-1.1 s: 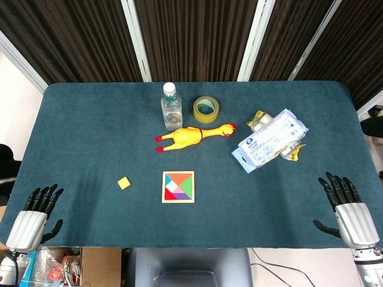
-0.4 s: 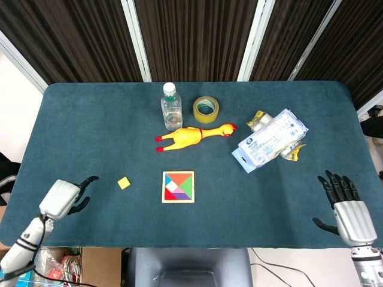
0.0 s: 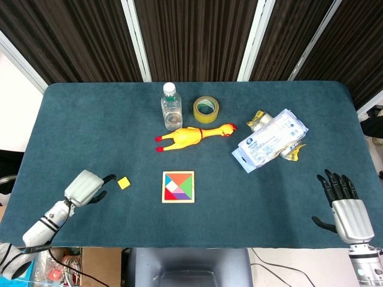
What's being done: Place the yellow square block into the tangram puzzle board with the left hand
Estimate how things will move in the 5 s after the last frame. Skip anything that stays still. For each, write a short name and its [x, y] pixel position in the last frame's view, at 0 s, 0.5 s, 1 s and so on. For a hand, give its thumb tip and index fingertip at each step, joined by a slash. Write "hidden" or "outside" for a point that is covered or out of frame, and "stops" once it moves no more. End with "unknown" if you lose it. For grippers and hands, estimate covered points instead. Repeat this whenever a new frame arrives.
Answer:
yellow square block: [124, 183] [124, 183] [124, 183] [124, 183] [124, 184] [124, 185] [126, 185] [136, 186] [150, 190] [166, 189] [170, 185]
left robot hand: [106, 192]/[116, 178] [116, 189]/[126, 175] [119, 190]/[129, 175] [120, 189]/[130, 175] [120, 189]/[129, 176] [120, 190]/[128, 178] [122, 190]/[130, 178] [131, 191]/[140, 178] [146, 194]/[154, 180] [161, 194]/[169, 180] [165, 191]/[172, 177]
right robot hand: [312, 217]/[317, 175] [312, 216]/[318, 175] [314, 216]/[320, 175] [314, 216]/[320, 175] [314, 216]/[321, 175] [314, 216]/[321, 175] [314, 216]/[320, 175] [313, 219]/[318, 176] [314, 222]/[318, 178] [315, 224]/[320, 180] [317, 224]/[322, 180]

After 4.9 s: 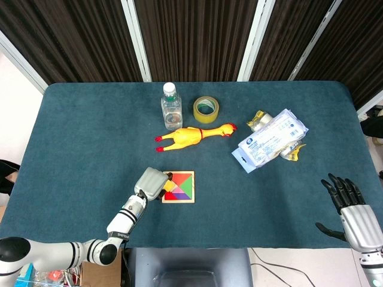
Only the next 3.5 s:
left robot hand: [165, 191]/[171, 177] [167, 191]/[174, 175] [168, 191]/[175, 175] [170, 192]/[177, 177] [169, 192]/[177, 177] [169, 193]/[179, 177] [138, 191]/[149, 169] [82, 205]/[86, 176]
right robot hand: [316, 224]/[321, 180] [319, 224]/[326, 180] [320, 225]/[327, 181] [320, 225]/[327, 181] [320, 225]/[327, 181] [321, 225]/[327, 182] [317, 225]/[322, 182] [308, 223]/[310, 181]

